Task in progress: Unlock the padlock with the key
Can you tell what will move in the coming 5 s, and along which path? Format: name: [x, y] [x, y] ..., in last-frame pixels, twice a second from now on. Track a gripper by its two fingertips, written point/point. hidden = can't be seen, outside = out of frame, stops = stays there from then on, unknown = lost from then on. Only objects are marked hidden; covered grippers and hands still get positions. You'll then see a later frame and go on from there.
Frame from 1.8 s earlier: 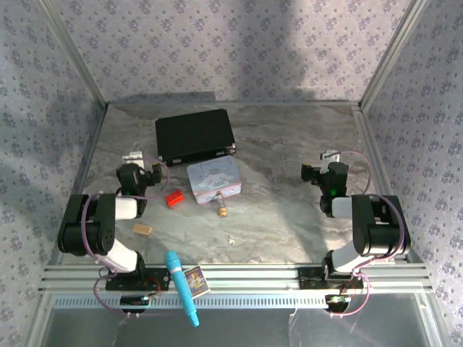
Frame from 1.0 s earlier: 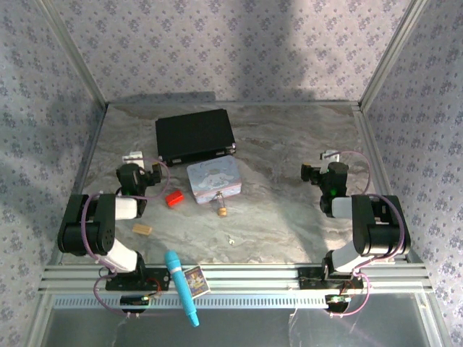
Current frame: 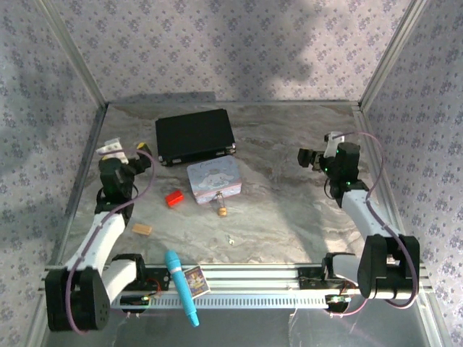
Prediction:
small silver key: [231, 240] [231, 240] [231, 240] hidden hidden hidden hidden hidden hidden [231, 210] [226, 207]
robot's left gripper: [116, 154]/[141, 145] [165, 179]/[184, 170] [193, 212]/[212, 207] [195, 218]/[214, 211] [193, 218]/[211, 210] [206, 224]/[219, 212] [226, 226]/[232, 206] [234, 216]/[234, 202] [226, 218]/[229, 206] [193, 215]/[200, 202] [191, 217]/[202, 206]
robot's right gripper: [303, 150]/[327, 151] [271, 175]/[293, 175] [240, 224]/[258, 220] [227, 238]/[236, 235] [232, 238]/[232, 238] [239, 226]/[239, 226] [234, 213]/[235, 213] [227, 216]/[227, 216] [243, 209]/[244, 210] [233, 202]/[240, 201] [230, 205]/[235, 204]

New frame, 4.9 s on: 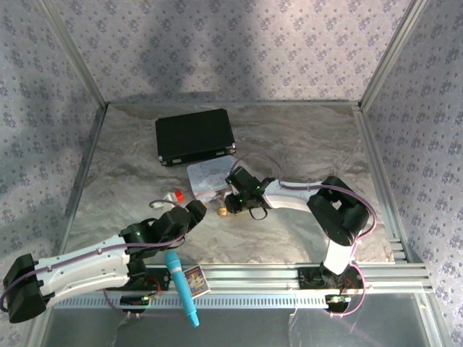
small silver key: [226, 207] hidden hidden hidden hidden [239, 217] [254, 227] stops
robot's right gripper: [230, 205]/[235, 204] [230, 206]/[235, 204] [230, 207]/[235, 204] [231, 211]/[234, 209] [234, 208]/[234, 208] [249, 212]/[249, 212] [257, 220]/[257, 220] [256, 223]/[257, 223] [254, 221]/[260, 219] [253, 227]/[261, 224] [257, 225]/[259, 225]

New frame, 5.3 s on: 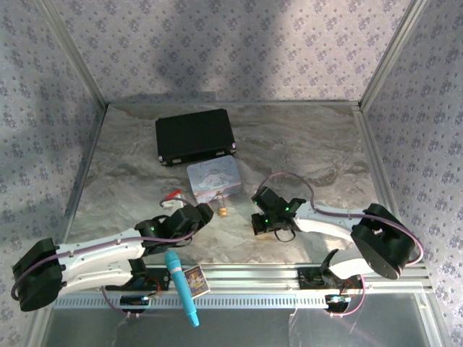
small silver key: [252, 227] [236, 218] [233, 218] hidden hidden hidden hidden [233, 218] [234, 218] hidden hidden
robot's left gripper: [197, 220]/[209, 210] [222, 224]/[231, 212] [227, 220]/[230, 210] [228, 219]/[231, 211] [234, 226]/[237, 205] [234, 220]/[235, 210] [235, 218]/[235, 214] [230, 221]/[231, 217] [231, 227]/[233, 208] [235, 222]/[236, 211] [235, 219]/[236, 212]
robot's right gripper: [256, 225]/[256, 225] [240, 216]/[241, 216] [237, 217]/[237, 217] [233, 219]/[234, 219] [233, 215]/[233, 215] [233, 219]/[233, 219] stops

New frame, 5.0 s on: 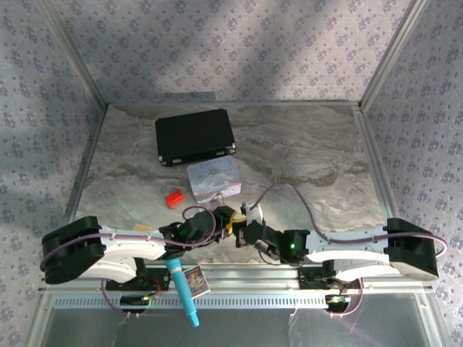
small silver key: hidden [235, 217] [233, 219] [234, 217] [235, 215] [228, 199] [226, 201] [226, 202] [224, 203] [236, 205] [241, 211]
robot's left gripper: [235, 220]/[236, 212] [238, 223]/[239, 206] [242, 218]/[242, 204] [242, 211]/[241, 207] [236, 209]/[236, 209] [225, 188]/[225, 188] [228, 193]/[228, 193] [228, 193]/[228, 193] [220, 192]/[227, 193] [199, 195]/[220, 190] [209, 201]/[227, 198]
robot's right gripper: [235, 222]/[235, 222] [238, 217]/[238, 217] [234, 220]/[234, 220] [240, 216]/[240, 216] [240, 218]/[242, 218] [243, 204]/[252, 204] [228, 206]/[228, 202] [225, 206]/[225, 205] [226, 207]/[226, 207] [239, 209]/[239, 209] [245, 214]/[245, 215]

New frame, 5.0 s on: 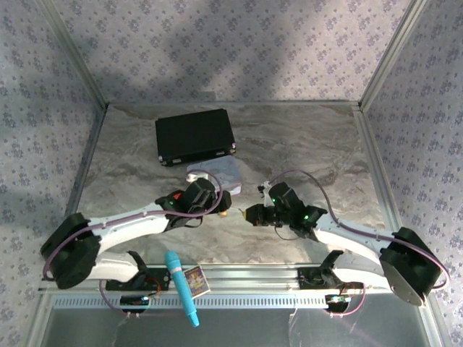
small silver key: [241, 211] [240, 212] [237, 214] [235, 216] [233, 217] [231, 218] [232, 213] stops
robot's left gripper: [208, 202]/[227, 198] [214, 203]/[226, 201] [218, 204]/[224, 203] [220, 205]/[224, 204] [220, 205]/[220, 205] [222, 203]/[222, 203] [225, 197]/[226, 197] [226, 197]/[226, 196] [227, 197]/[227, 196] [226, 199]/[227, 199] [224, 200]/[224, 200]
robot's right gripper: [245, 215]/[245, 215] [244, 216]/[244, 216] [241, 221]/[242, 221] [237, 220]/[238, 220] [234, 219]/[234, 219] [234, 221]/[234, 221] [235, 216]/[235, 216] stops

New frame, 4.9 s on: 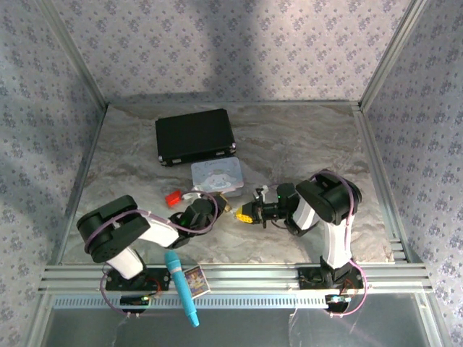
brass padlock: [226, 205] [225, 205] [225, 205] [227, 206] [228, 207] [231, 211] [230, 210] [222, 213] [220, 212] [218, 211] [216, 211]
light blue cartoon tin box: [218, 177] [217, 178] [217, 178] [218, 178] [220, 179] [227, 182] [226, 180] stops
robot's left gripper: [224, 200]/[225, 200] [223, 200]/[224, 199] [223, 200]/[223, 200] [223, 199]/[224, 198] [226, 201]/[226, 200] [230, 206]/[231, 206] [227, 203]/[228, 202] [219, 208]/[224, 205] [204, 210]/[216, 203] [195, 212]/[206, 205] [194, 213]/[206, 206]
robot's right gripper: [236, 213]/[236, 214] [234, 213]/[234, 213] [235, 213]/[235, 213] [235, 212]/[235, 212] [237, 207]/[237, 207] [237, 208]/[237, 208] [241, 212]/[241, 212] [239, 208]/[246, 210] [232, 212]/[241, 211] [231, 214]/[239, 212] [224, 225]/[232, 223]

